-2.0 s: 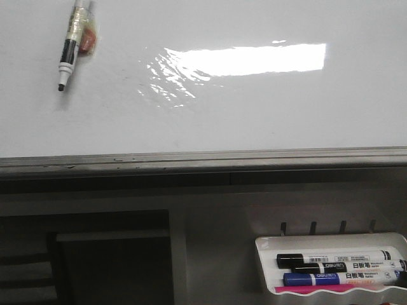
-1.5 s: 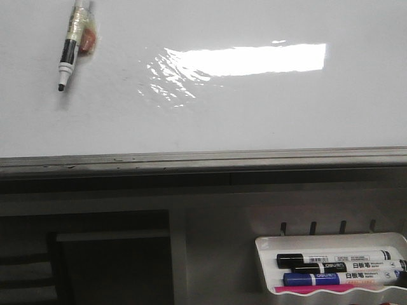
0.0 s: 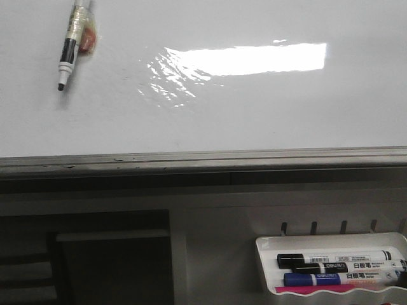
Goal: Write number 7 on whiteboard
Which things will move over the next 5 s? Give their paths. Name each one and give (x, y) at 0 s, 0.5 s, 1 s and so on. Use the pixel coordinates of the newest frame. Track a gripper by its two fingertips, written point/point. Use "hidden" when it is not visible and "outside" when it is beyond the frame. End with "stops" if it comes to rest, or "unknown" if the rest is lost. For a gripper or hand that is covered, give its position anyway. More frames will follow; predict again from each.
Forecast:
black marker with taped red magnet: (74, 39) (74, 39) (74, 39) (80, 43) (97, 51) (114, 60) (157, 71) (175, 72) (181, 64) (179, 64) (194, 50)
left gripper: outside (46, 28)/(3, 41) (69, 36)/(27, 44) (96, 50)/(58, 53) (106, 68)/(76, 66) (116, 86)/(94, 79) (152, 107)/(130, 98) (167, 112)/(144, 101) (173, 104)/(150, 94) (189, 73)/(151, 62) outside
right gripper: outside outside outside outside outside outside (340, 0)/(348, 5) (259, 0)/(258, 38) (210, 13)/(219, 49) (194, 22)/(214, 43) outside

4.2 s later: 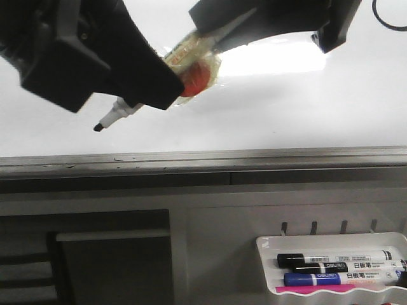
black marker with taped red magnet: (183, 60) (177, 66) (205, 39) (234, 11) (239, 6) (235, 14) (261, 18) (274, 54) (263, 27) (227, 8) (213, 0)
left gripper: (176, 98)/(153, 89) (198, 56)/(149, 44) outside outside outside outside outside outside outside (189, 20)/(153, 6) (190, 27)/(156, 11)
right gripper: (195, 22)/(215, 43) (193, 22)/(214, 43) outside outside outside (249, 0)/(258, 5) (272, 1)/(285, 8) (284, 34)/(299, 45) (293, 13)/(308, 25) outside outside

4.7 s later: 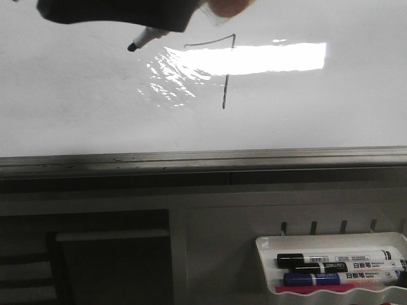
black marker with taped red magnet: (213, 0) (213, 0) (213, 0) (193, 0) (104, 0) (26, 6) (46, 20) (66, 34) (68, 40) stops
left gripper: (189, 20)/(153, 6) (191, 31)/(158, 15) (192, 42)/(163, 23) (179, 29)/(155, 17) (105, 3)/(85, 1) (36, 16)/(16, 11) (58, 40)/(36, 35) (79, 65)/(56, 58) (79, 13)/(30, 16) outside outside

